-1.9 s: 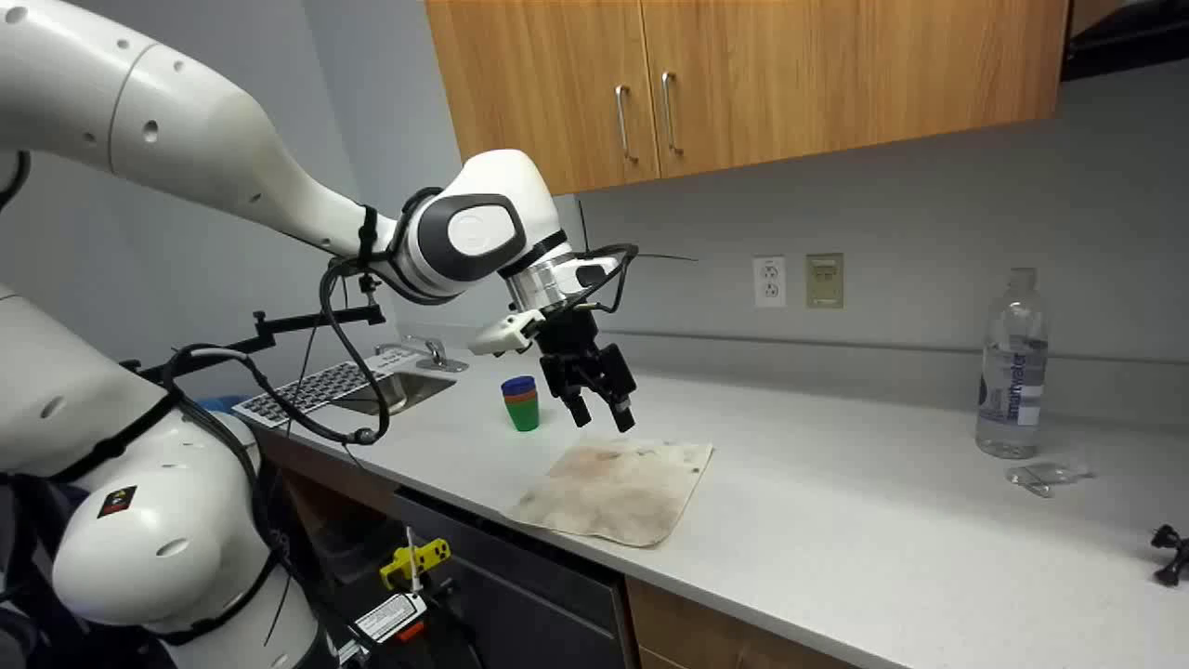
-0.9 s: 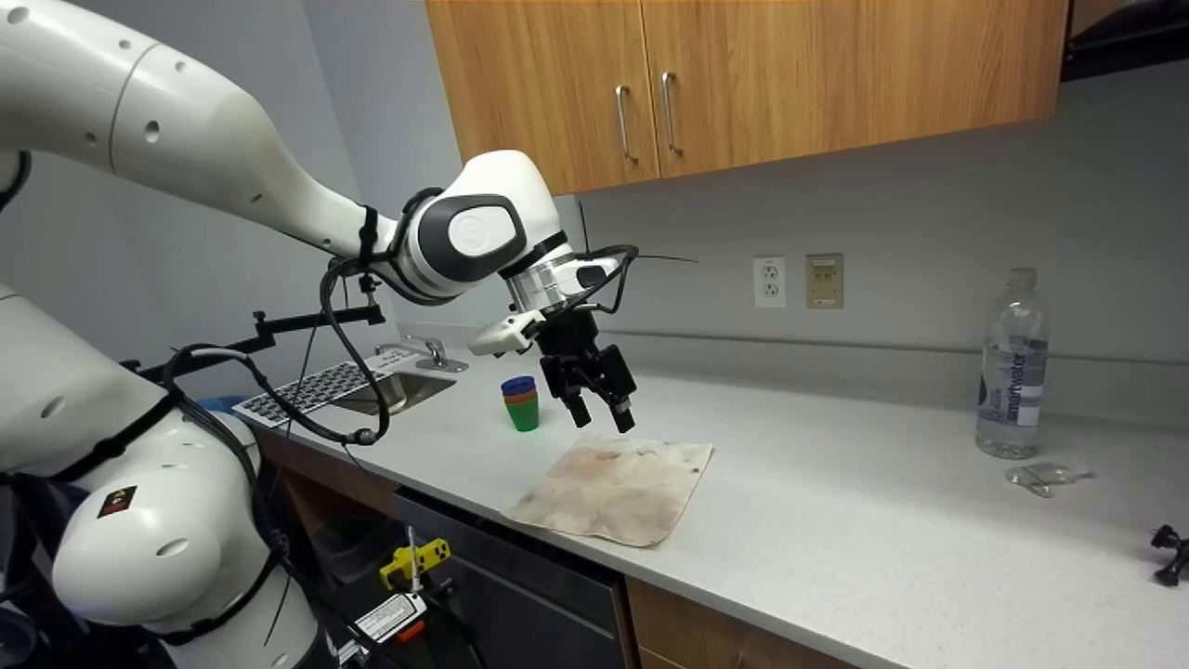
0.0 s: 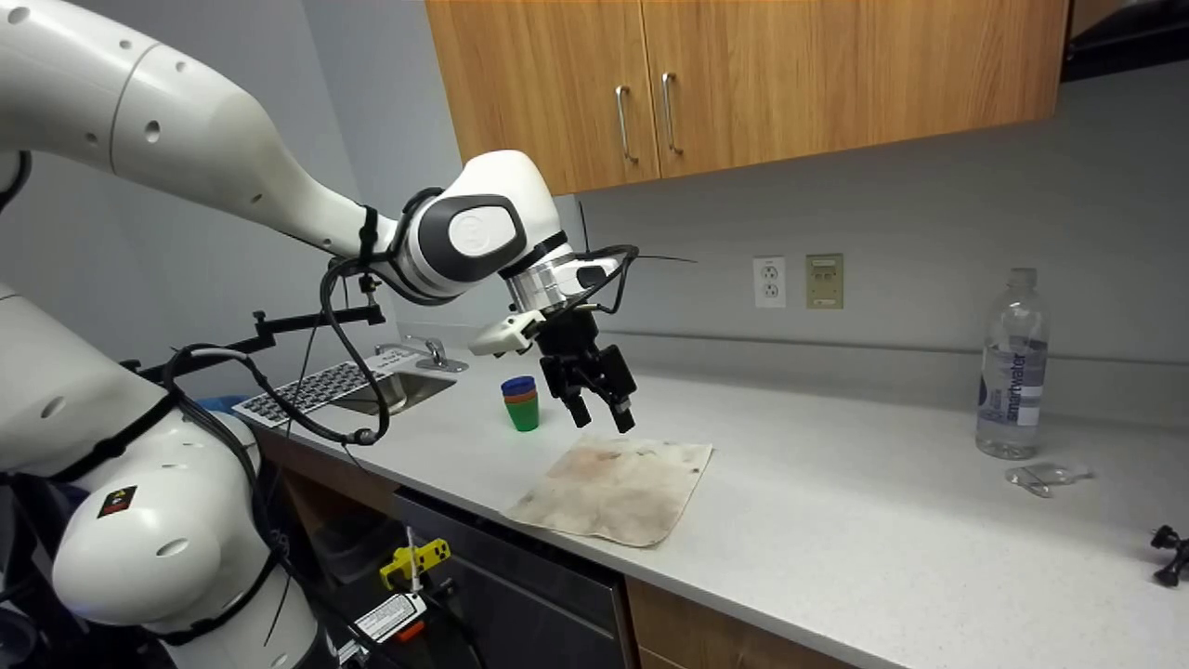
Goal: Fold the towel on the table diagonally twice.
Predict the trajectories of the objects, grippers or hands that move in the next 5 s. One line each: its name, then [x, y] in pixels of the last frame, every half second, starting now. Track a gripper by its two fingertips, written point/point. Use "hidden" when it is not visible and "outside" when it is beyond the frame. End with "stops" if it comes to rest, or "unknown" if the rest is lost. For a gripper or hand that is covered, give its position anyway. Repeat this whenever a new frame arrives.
gripper: [628, 428]/[588, 424] [626, 431]/[586, 426] [628, 440]/[591, 426] [638, 464]/[602, 444] [638, 502]/[604, 475] [657, 526]/[622, 494] [666, 531]/[630, 499] [666, 542]/[633, 508] [671, 549]/[640, 515] [663, 555]/[636, 521] [652, 551]/[639, 533]

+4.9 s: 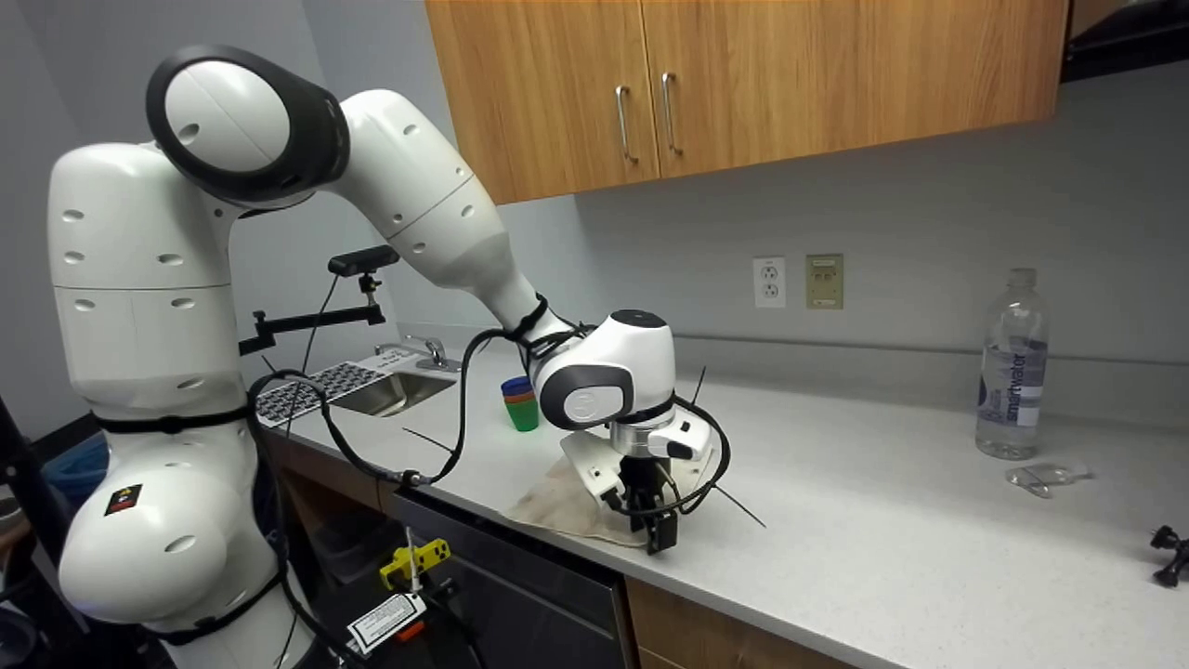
stained beige towel: [615, 491] [613, 491] [613, 487] [611, 478] [604, 478] [605, 470] stops
gripper: [655, 554]/[638, 530] [644, 542]/[643, 541] [643, 522]/[643, 521] [638, 463]/[638, 463] [607, 448]/[607, 448] [594, 436]/[593, 436] [594, 445]/[594, 445] [588, 445]/[587, 445] [589, 433]/[582, 430] [603, 429]/[577, 422] [587, 448]/[558, 437]

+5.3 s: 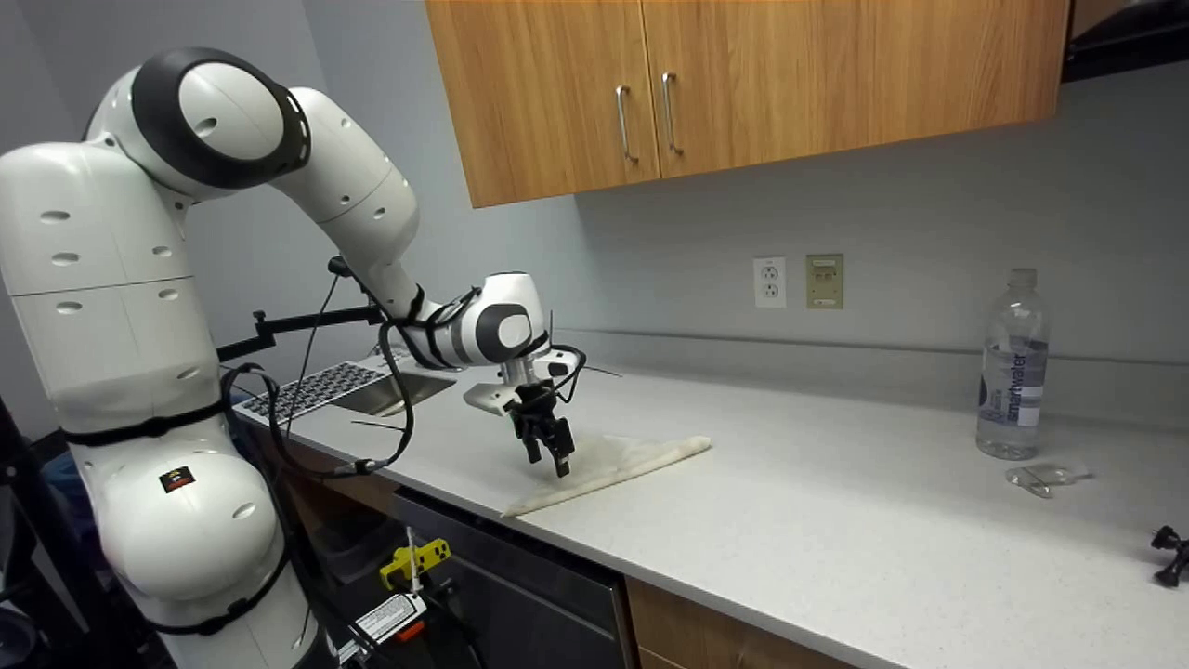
stained beige towel: [602, 466] [602, 466] [602, 466] [602, 466] [602, 466] [602, 466] [602, 466] [598, 467] [574, 478] [588, 474] [600, 468]
gripper: [564, 473]/[537, 461] [542, 492]/[519, 478] [531, 502]/[509, 486] [531, 502]/[510, 486] [530, 509]/[510, 490] [523, 513]/[510, 498] [517, 506]/[515, 503] [507, 513]/[505, 511] [480, 531]/[478, 528] [514, 490]/[511, 489] [585, 444]/[582, 443]

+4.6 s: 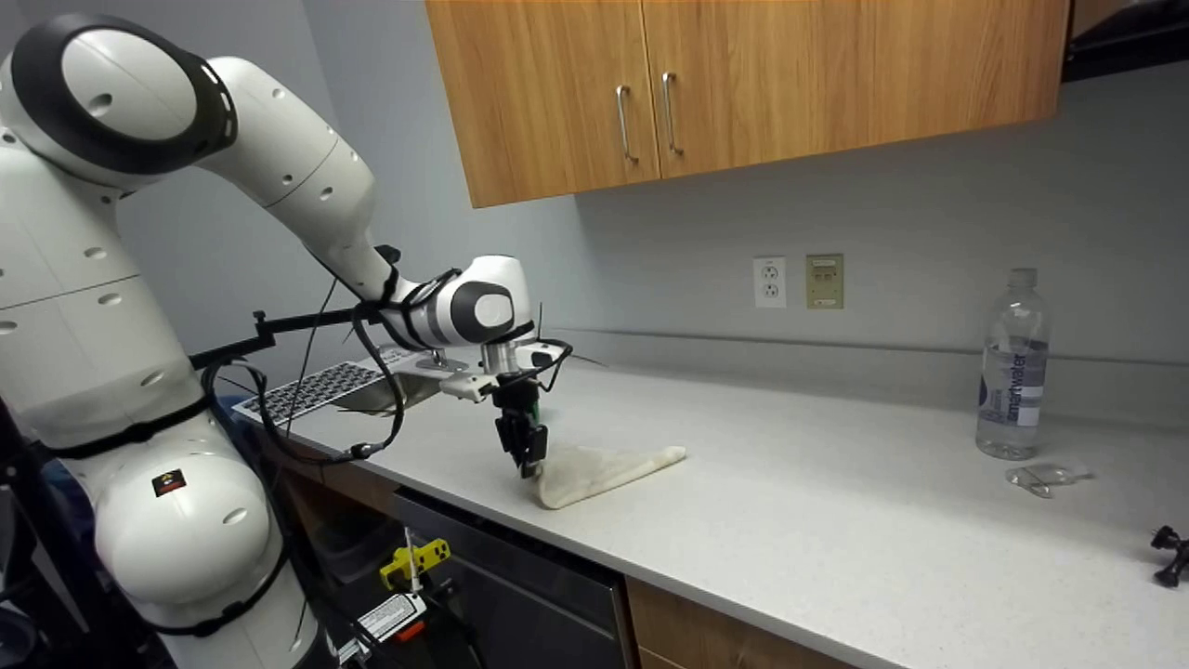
gripper: [529, 478]/[526, 477] [595, 441]/[591, 440] [627, 448]/[623, 448] [638, 446]/[635, 446] [645, 445]/[637, 443] [651, 439]/[631, 433] [640, 441]/[615, 432] [636, 443]/[607, 433] [636, 443]/[607, 434] [626, 424]/[596, 417] [602, 399]/[571, 397]

